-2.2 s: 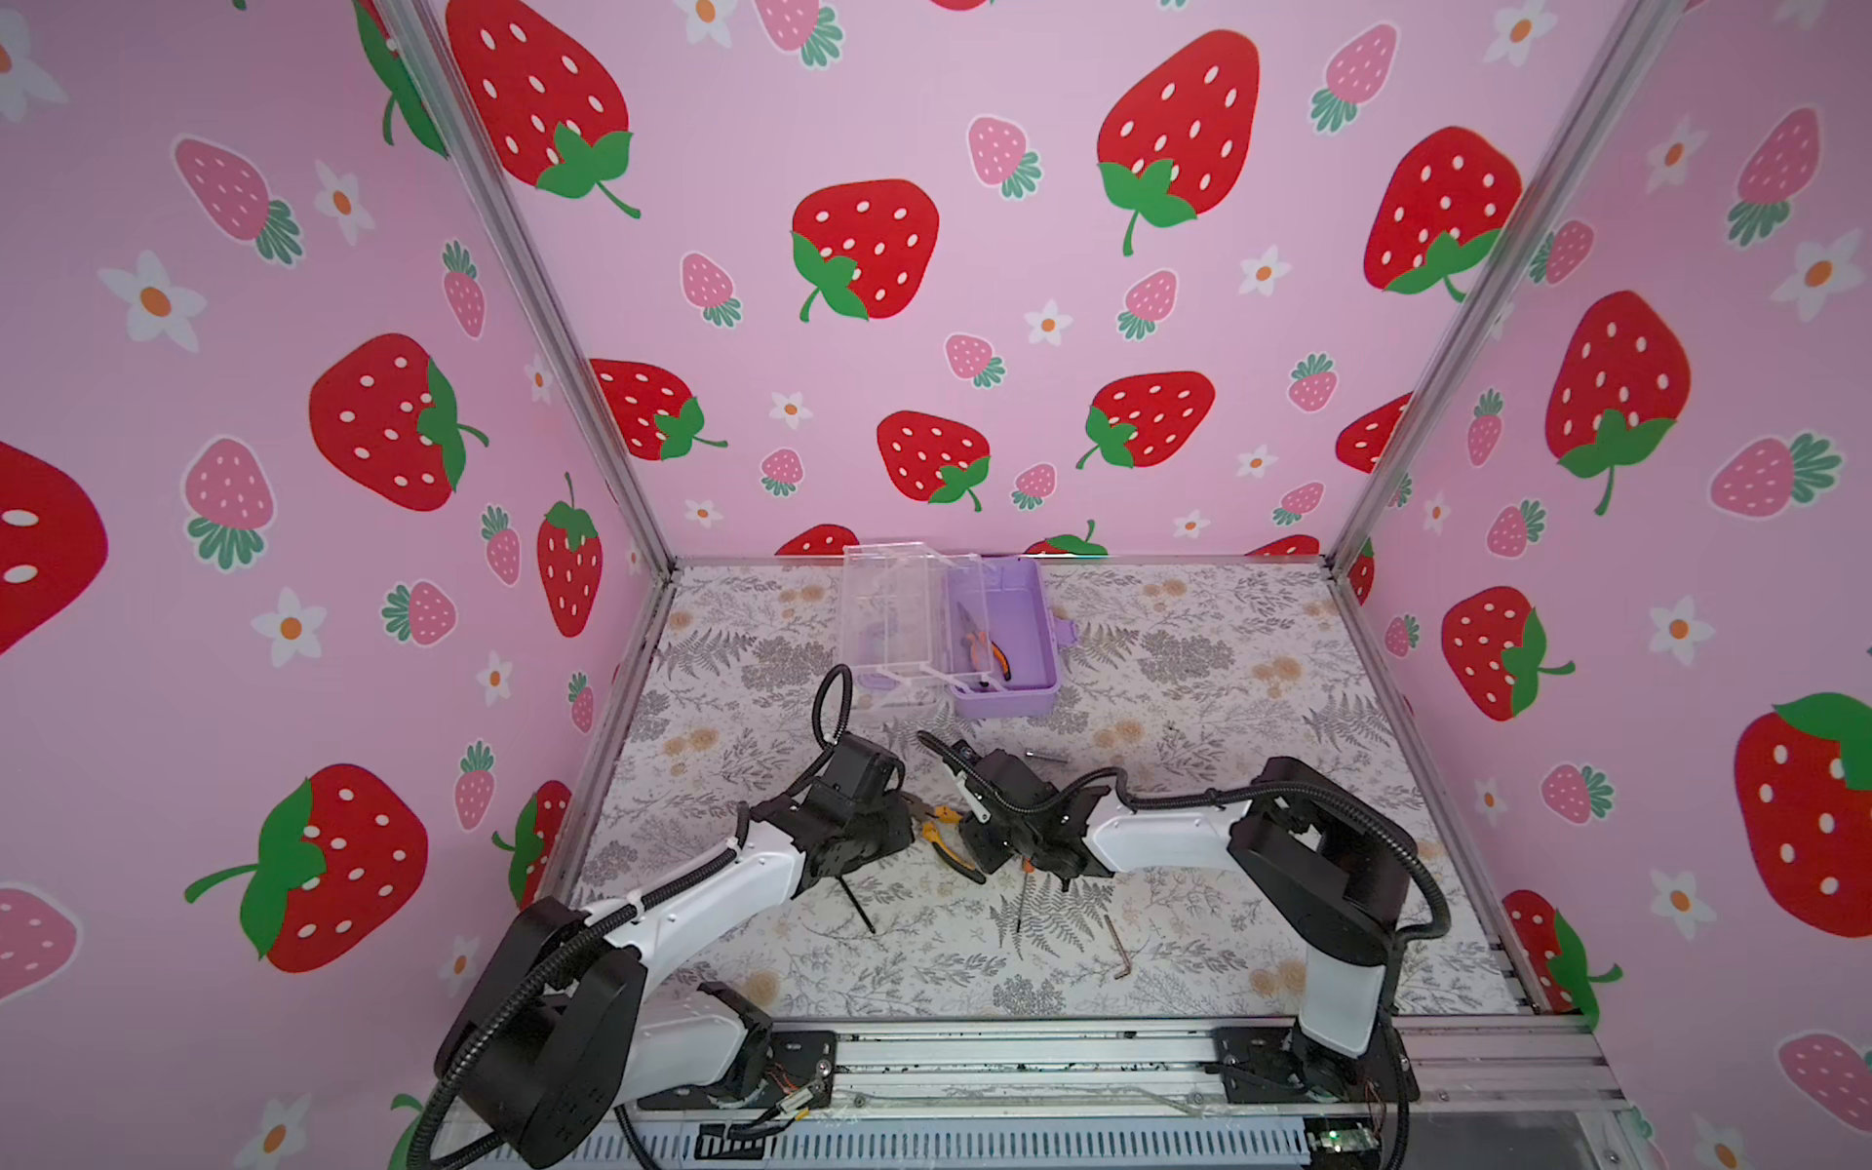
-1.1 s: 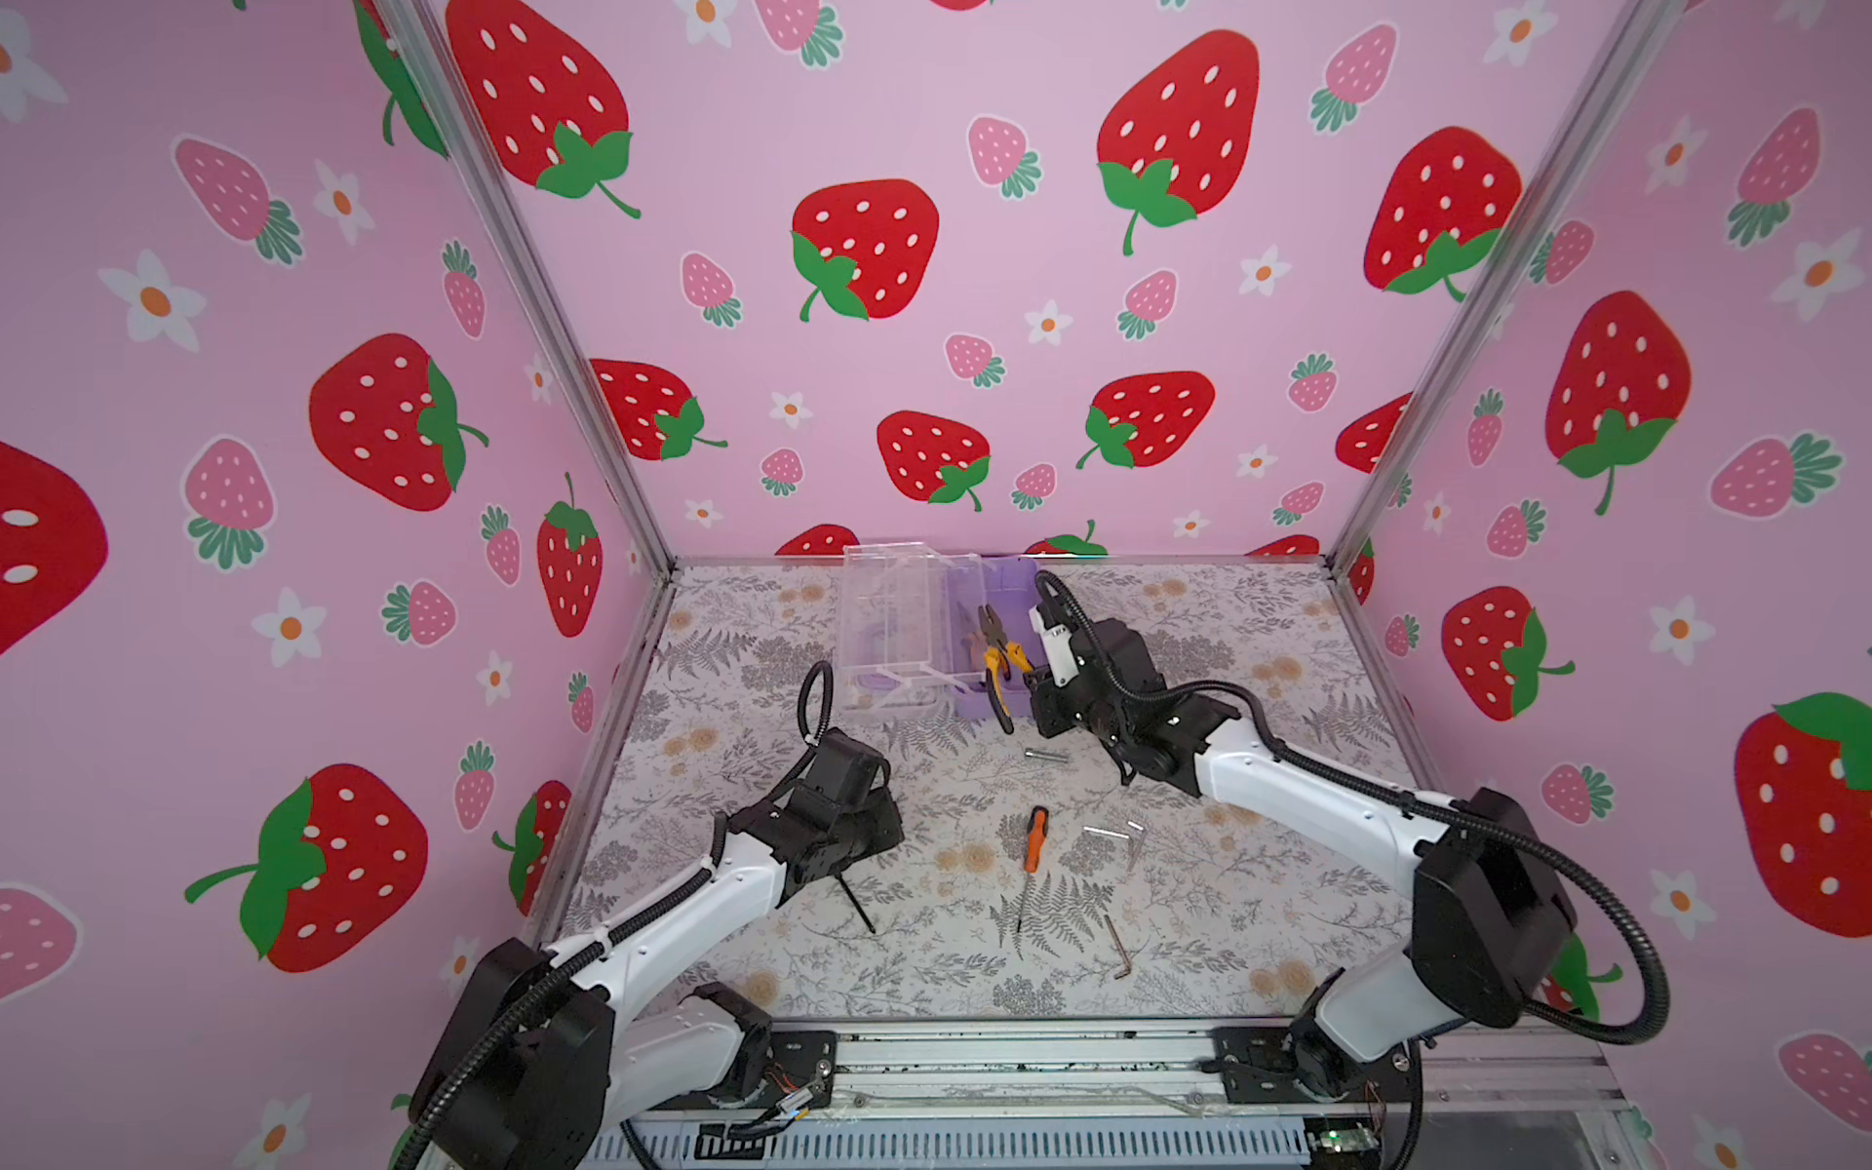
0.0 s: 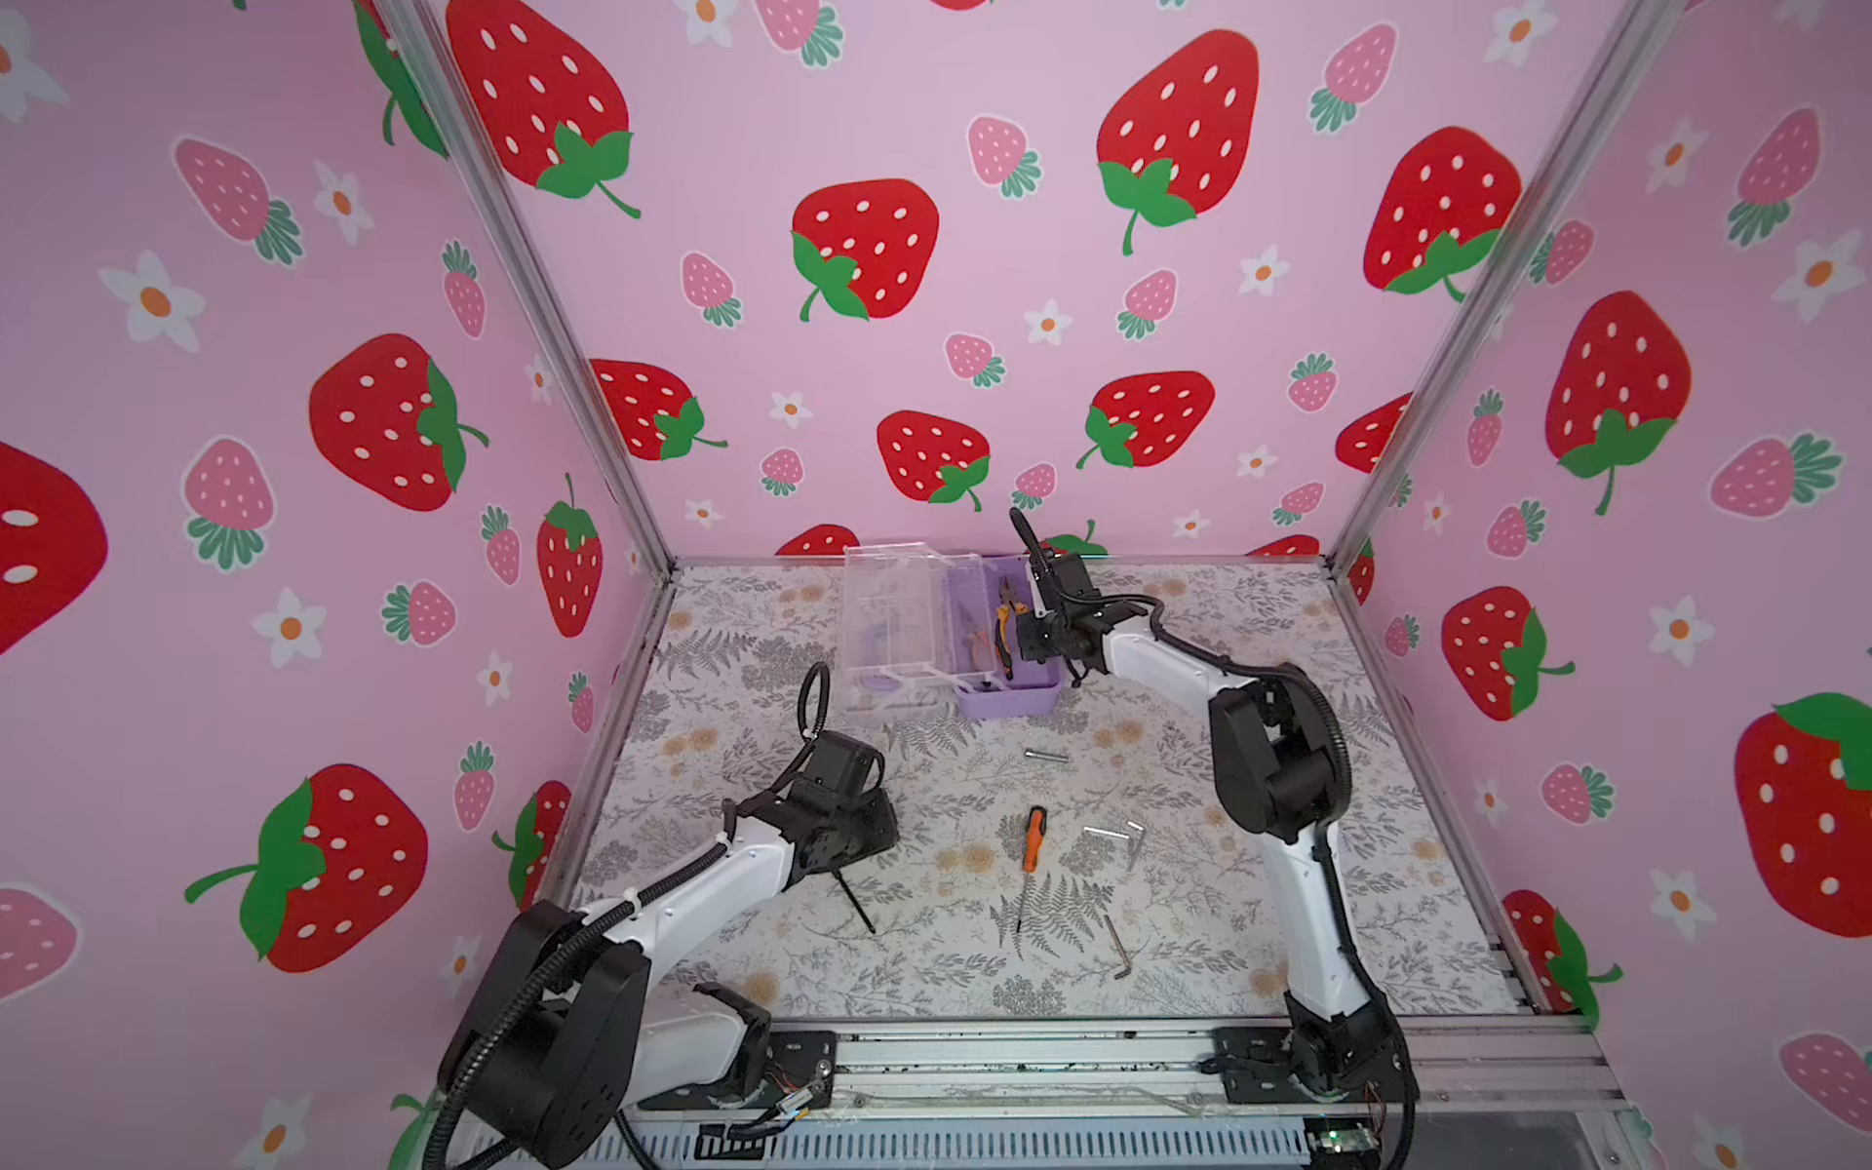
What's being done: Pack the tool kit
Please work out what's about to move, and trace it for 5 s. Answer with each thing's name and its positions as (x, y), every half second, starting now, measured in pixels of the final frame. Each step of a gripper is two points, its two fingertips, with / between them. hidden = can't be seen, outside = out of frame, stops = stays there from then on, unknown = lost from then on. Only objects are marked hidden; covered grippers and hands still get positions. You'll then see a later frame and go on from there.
yellow and black pliers: (1012, 629) hidden hidden (1041, 652) stops
small orange screwdriver: (1030, 863) (1030, 863) (1030, 863) (1030, 863) (1030, 863) (1030, 863) (1026, 835) (1020, 801) (1015, 796) hidden (989, 623)
left gripper: (892, 819)/(892, 848) (892, 819)/(892, 848) (896, 818)/(895, 847) (952, 817)/(946, 849) (1038, 834)/(1023, 868) (1051, 843)/(1031, 863) (1040, 814)/(1024, 830) (1031, 778)/(1017, 796) (1023, 775)/(1009, 792) (1007, 746)/(997, 769) (905, 699)/(910, 742)
right gripper: (1018, 626)/(1024, 646) (1014, 625)/(1021, 647) (1020, 627)/(1028, 652) (1074, 650)/(1082, 685) (1110, 723)/(1122, 765) (1116, 737)/(1130, 781) (1081, 767)/(1104, 809) (1037, 801)/(1069, 842) (1012, 798)/(1037, 831) (1009, 762)/(1023, 780) (987, 643)/(999, 660)

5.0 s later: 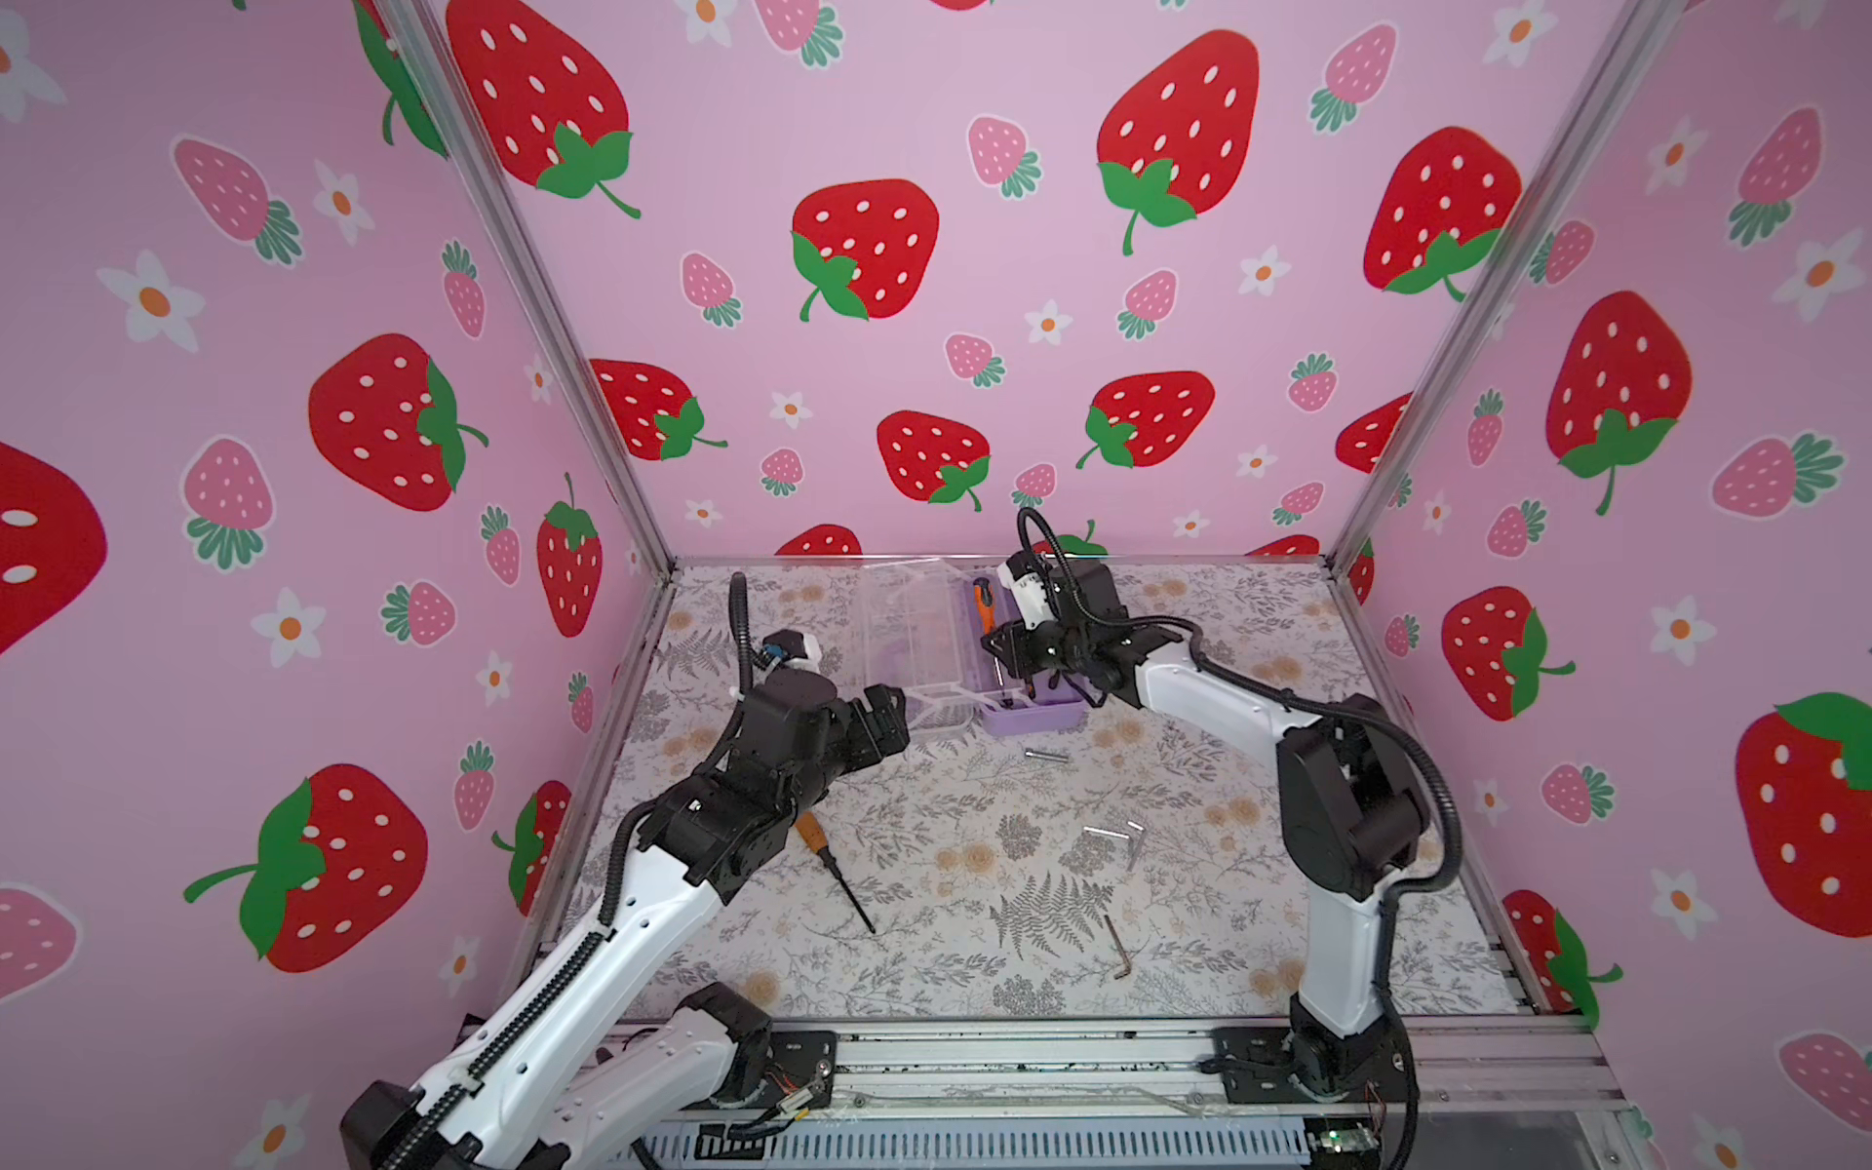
small orange screwdriver: (989, 623) (977, 614) (945, 629) stops
orange-handled tool with black shaft: (837, 872) (837, 872) (837, 872) (837, 872) (858, 863) (878, 863) (902, 830) (909, 813) (918, 810) (924, 793) (964, 669)
left gripper: (898, 696)/(904, 740) (854, 790)/(863, 825) (860, 813)/(866, 845) (869, 842)/(839, 869) (875, 850)/(855, 866) (892, 857)/(872, 869) (917, 820)/(897, 832) (926, 801)/(906, 815) (933, 798)/(916, 813) (936, 778)/(923, 798) (914, 746)/(916, 779)
right gripper: (986, 635)/(997, 652) (974, 623)/(986, 641) (959, 623)/(974, 649) (992, 614)/(1015, 646) (1018, 627)/(1045, 663) (1033, 646)/(1062, 684) (1029, 700)/(1060, 737) (966, 782)/(1007, 815) (923, 817)/(961, 843) (932, 799)/(956, 821) (968, 687)/(983, 707)

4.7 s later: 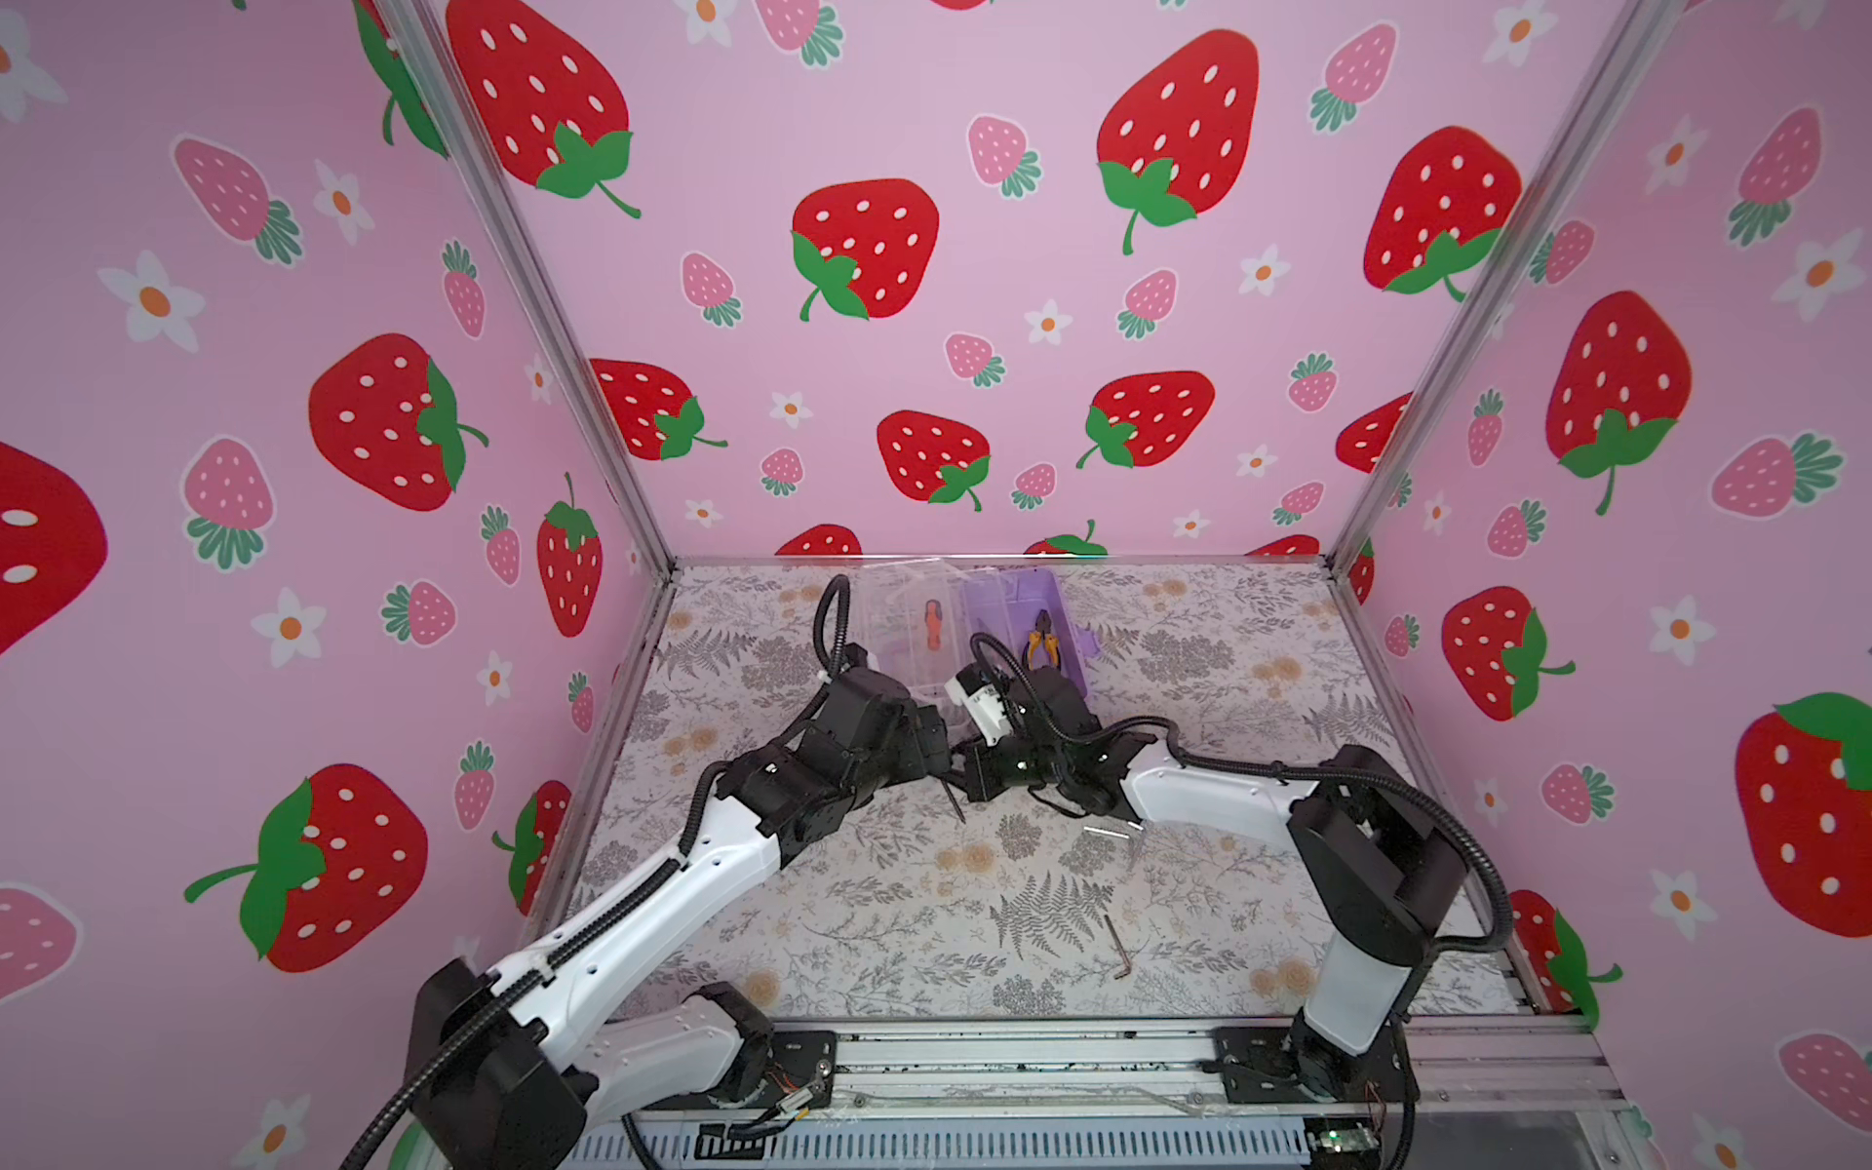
orange-handled tool with black shaft: (936, 760) (989, 588) (977, 620) (975, 632) (974, 635) (974, 635) (974, 635) (974, 635) (974, 635) (974, 635) hidden
short metal bit: hidden (1044, 755) (1044, 755) (1044, 755) (1044, 755) (1044, 755) hidden hidden (1025, 762) (1012, 734) hidden
left gripper: (942, 737)/(939, 769) (889, 755)/(895, 787) (878, 769)/(883, 801) (884, 776)/(888, 808) (914, 797)/(917, 827) (941, 800)/(944, 829) (946, 799)/(948, 828) (940, 800)/(943, 829) (915, 790)/(918, 820) (880, 774)/(882, 803) (872, 783)/(875, 812)
right gripper: (945, 772)/(962, 793) (989, 611)/(1000, 632) (980, 629)/(992, 649) (973, 631)/(989, 659) (1051, 688)/(1070, 728) (1062, 746)/(1083, 786) (1037, 754)/(1055, 784) (1025, 767)/(1040, 787) (1017, 771)/(1032, 785) (986, 724)/(1000, 741) (951, 682)/(963, 705)

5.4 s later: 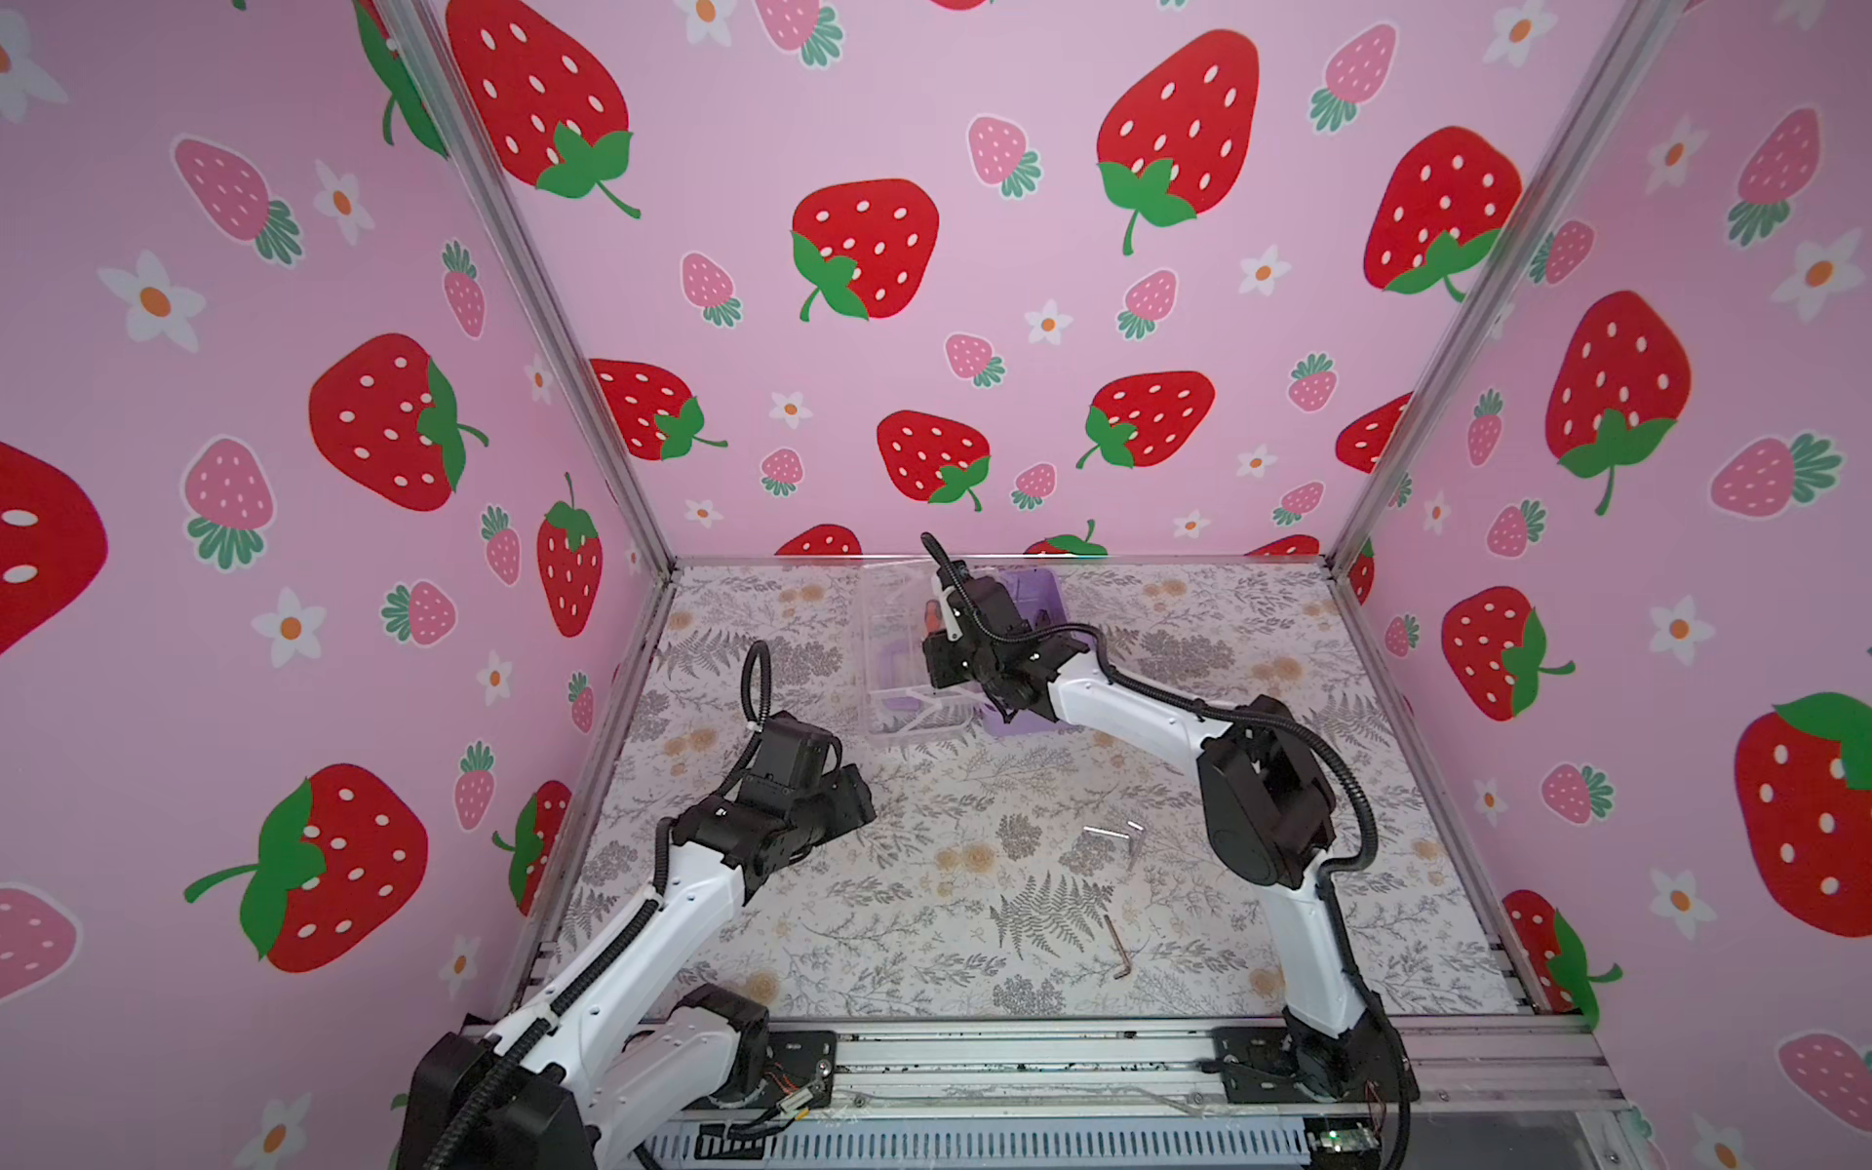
left gripper: (866, 790)/(869, 819) (910, 797)/(911, 826) (961, 803)/(960, 832) (989, 799)/(986, 828) (988, 799)/(985, 829) (984, 804)/(981, 833) (983, 809)/(980, 838) (983, 810)/(980, 839) (984, 810)/(981, 839) (987, 811)/(984, 840) (1000, 815)/(996, 843)
right gripper: (924, 652)/(936, 679) (1011, 721)/(1027, 762) (1102, 818)/(1120, 867) (1099, 903)/(1115, 945) (1080, 927)/(1096, 961) (1067, 898)/(1092, 938) (1081, 937)/(1103, 973) (1081, 931)/(1099, 964) (1092, 939)/(1109, 968) (1103, 942)/(1118, 969) (1089, 896)/(1104, 923)

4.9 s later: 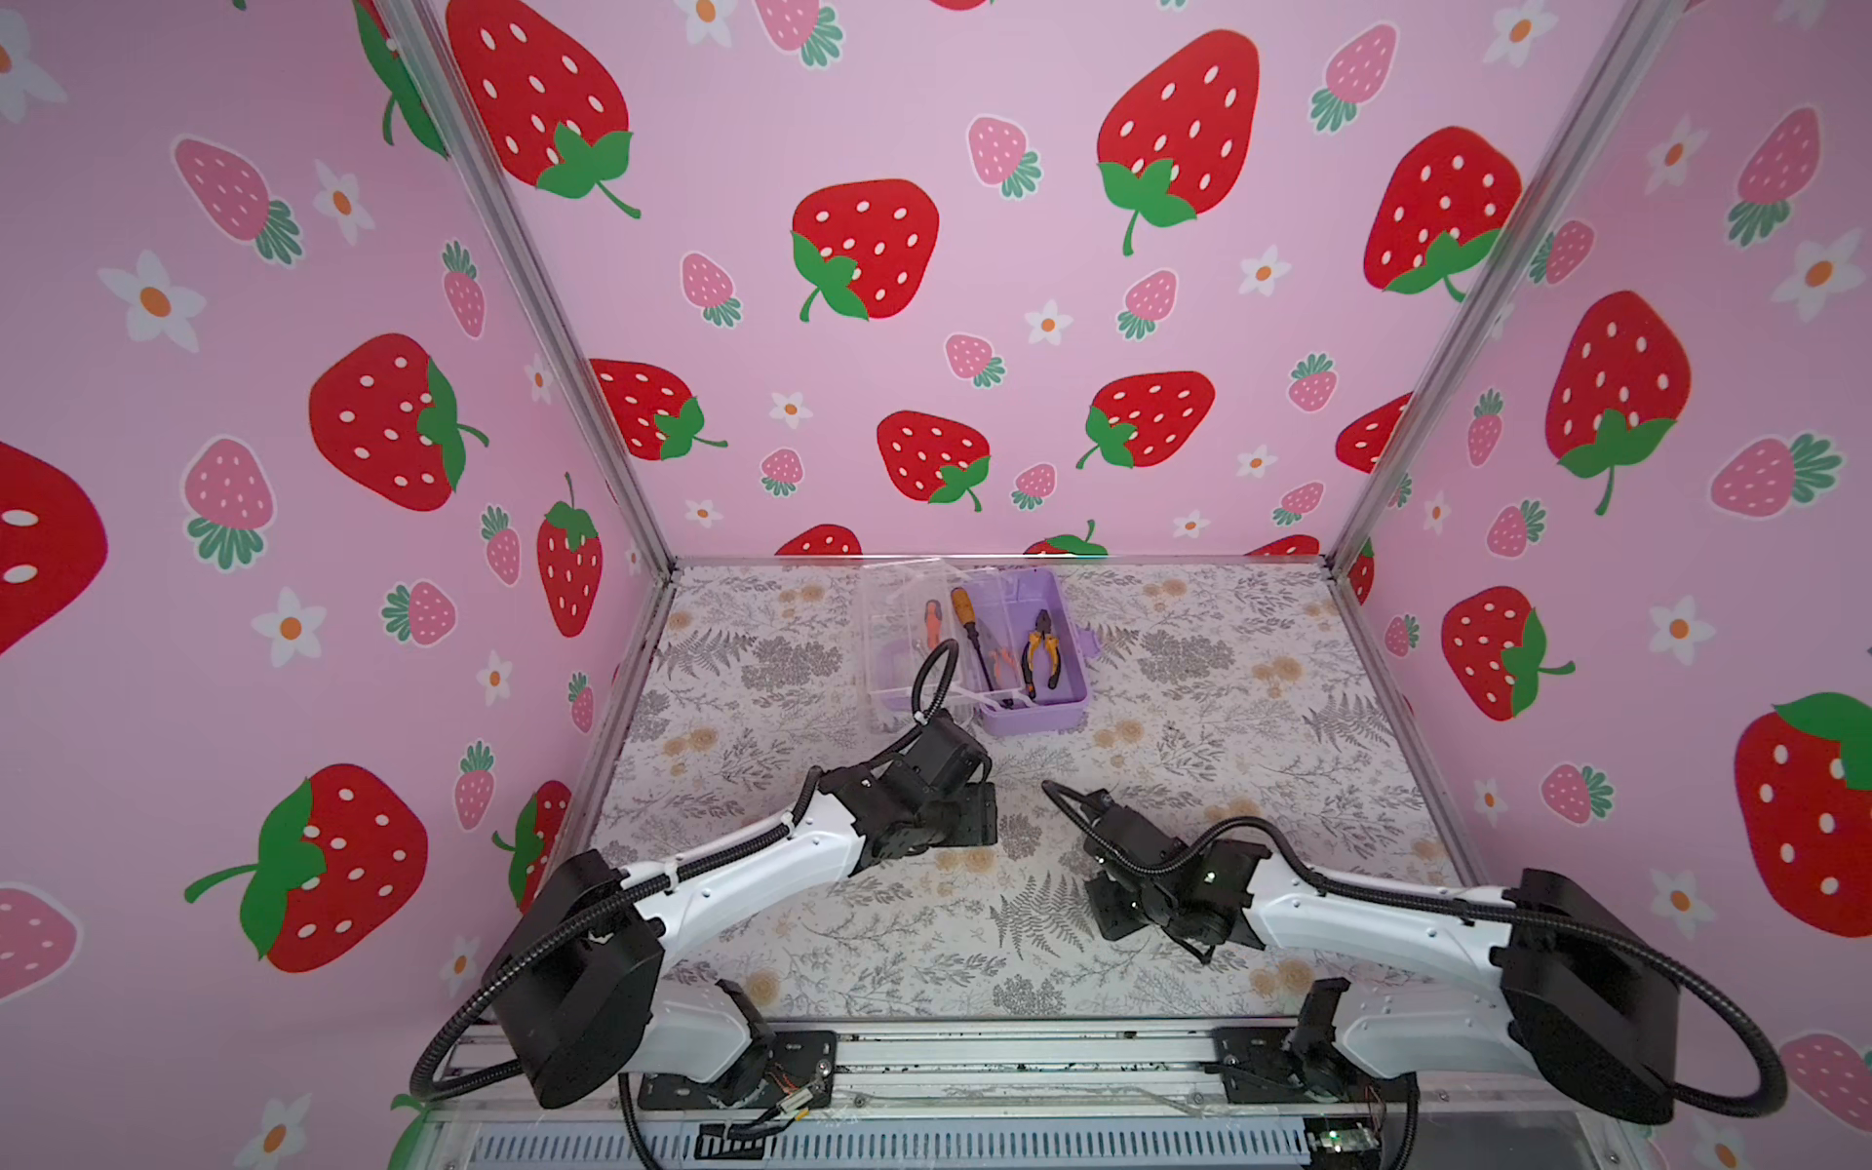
left gripper: (992, 813)/(989, 842) (1034, 821)/(1026, 847) (1057, 816)/(1045, 838) (1005, 756)/(992, 775) (953, 697)/(939, 711) (919, 647)/(903, 659) (923, 648)/(899, 659) (915, 647)/(907, 675) (918, 688)/(914, 720) (924, 740)/(918, 772) (948, 760)/(939, 790)
right gripper: (1094, 910)/(1109, 936) (1071, 843)/(1087, 869) (1057, 789)/(1075, 817) (1074, 787)/(1097, 822) (1092, 785)/(1119, 828) (1107, 782)/(1134, 831) (1116, 790)/(1140, 838) (1129, 830)/(1145, 872) stops

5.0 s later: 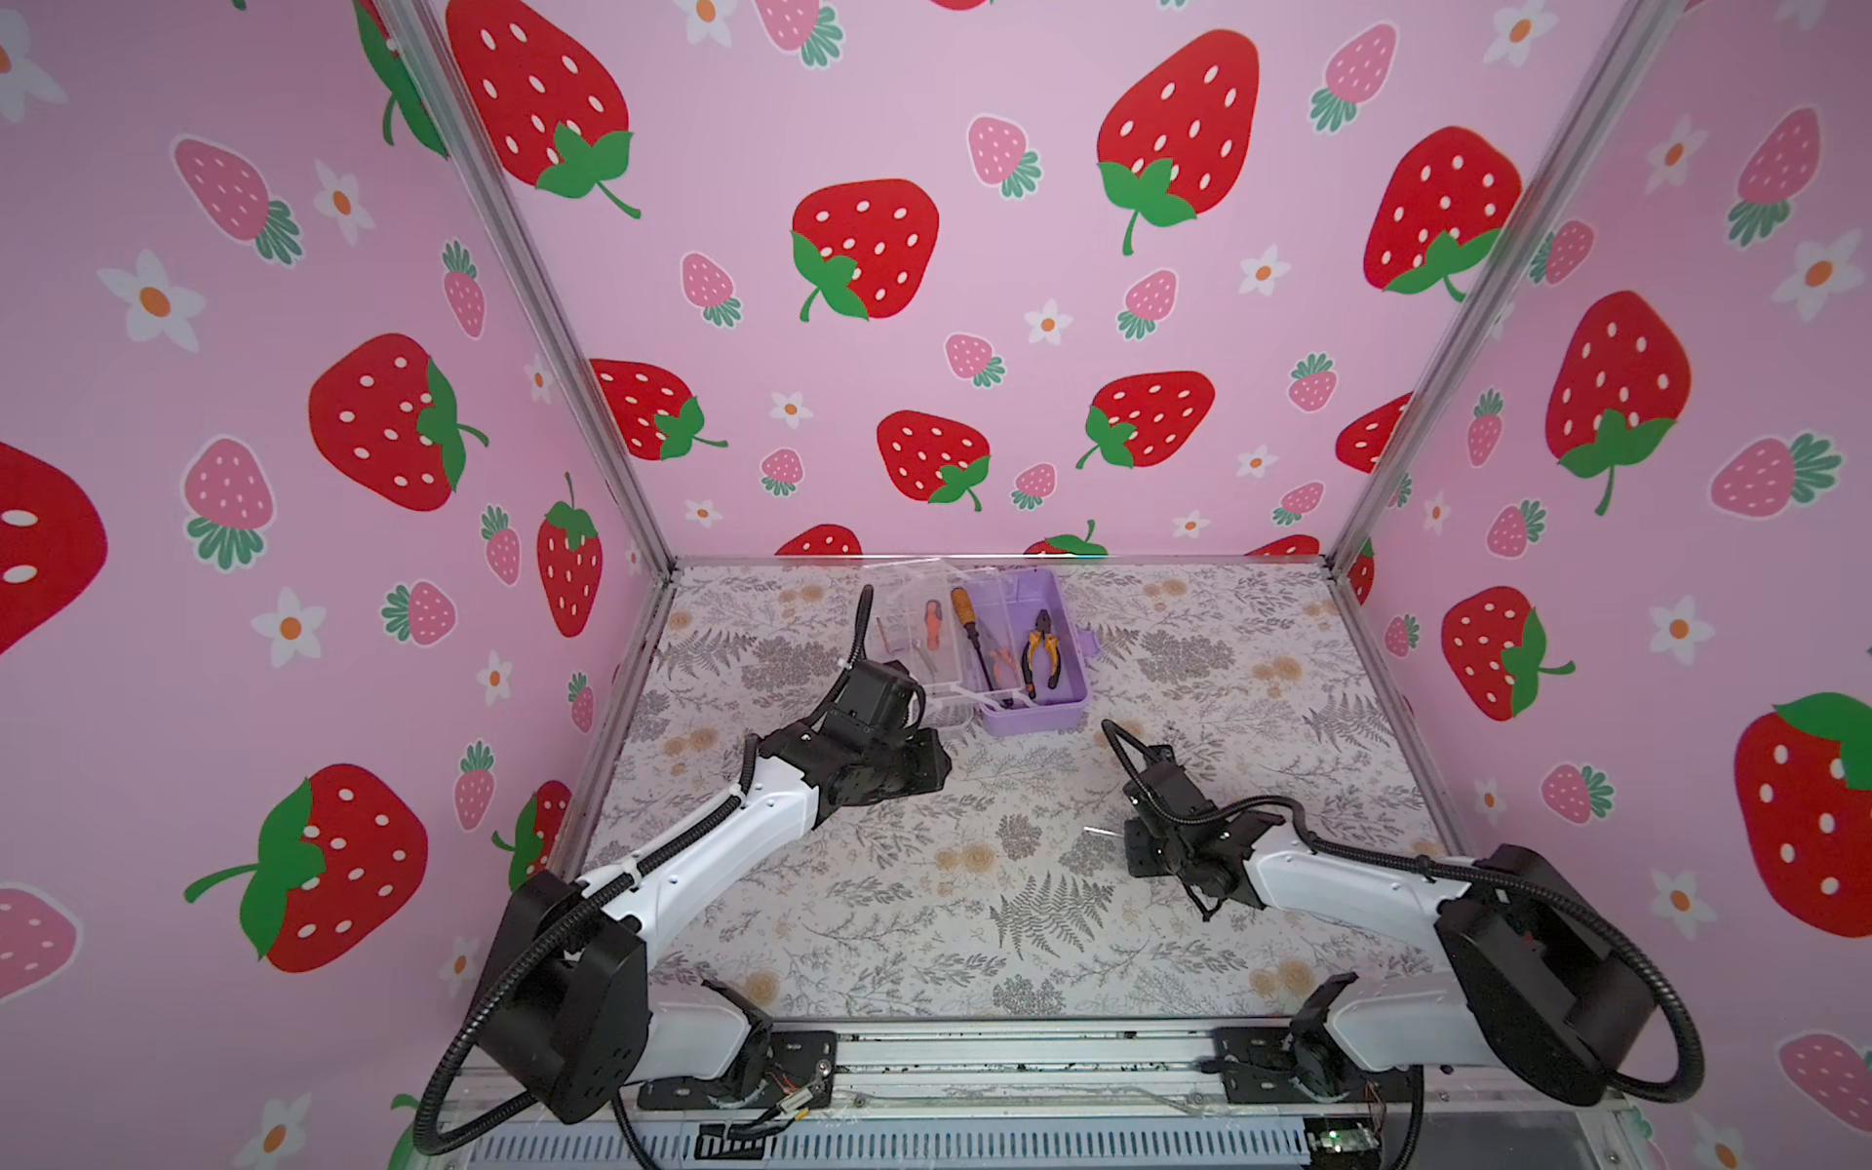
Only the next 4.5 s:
left gripper: (948, 760)/(939, 790) (959, 769)/(951, 799) (1019, 787)/(1010, 817) (1043, 799)/(1033, 826) (1076, 813)/(1065, 842) (1109, 793)/(1100, 816) (1103, 794)/(1094, 815) (1094, 796)/(1085, 813) (1075, 797)/(1066, 814) (1029, 803)/(1020, 821)
right gripper: (1126, 842)/(1135, 872) (1117, 834)/(1123, 857) (1125, 834)/(1131, 857) (1124, 837)/(1129, 861) (1117, 822)/(1123, 848) (1109, 816)/(1114, 845) (1152, 806)/(1154, 832) (1192, 787)/(1189, 810) (1157, 761)/(1157, 784) (1056, 803)/(1067, 827)

